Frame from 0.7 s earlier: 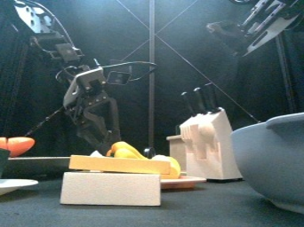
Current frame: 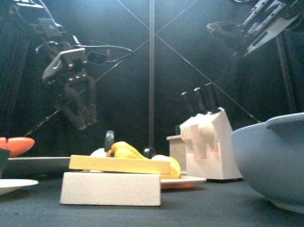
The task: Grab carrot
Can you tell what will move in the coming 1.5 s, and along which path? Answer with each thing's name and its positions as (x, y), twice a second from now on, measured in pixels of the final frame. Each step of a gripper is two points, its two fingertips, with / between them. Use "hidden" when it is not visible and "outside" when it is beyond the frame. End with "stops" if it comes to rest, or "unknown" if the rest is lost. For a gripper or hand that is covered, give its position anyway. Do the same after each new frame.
left gripper: (82, 129)/(90, 126) (27, 135)/(39, 134) (10, 144)/(15, 144) (1, 154)/(6, 154)

